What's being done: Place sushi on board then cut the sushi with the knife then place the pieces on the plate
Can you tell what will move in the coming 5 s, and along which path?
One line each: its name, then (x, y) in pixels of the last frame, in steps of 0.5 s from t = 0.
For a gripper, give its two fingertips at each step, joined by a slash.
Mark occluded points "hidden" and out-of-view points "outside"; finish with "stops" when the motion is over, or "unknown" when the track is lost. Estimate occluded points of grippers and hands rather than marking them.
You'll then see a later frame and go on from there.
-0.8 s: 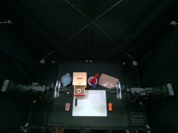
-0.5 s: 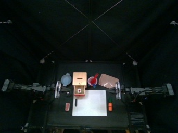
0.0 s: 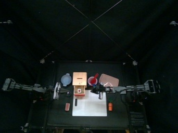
robot's right gripper: (92, 92)/(92, 92) (83, 92)/(83, 91) (82, 92)/(87, 90) (79, 92)/(84, 89) (75, 90)/(81, 88) (76, 91)/(81, 88) (75, 92)/(81, 89) (76, 90)/(80, 88) (78, 94)/(82, 90) (80, 88)/(85, 84) (89, 91)/(92, 87)

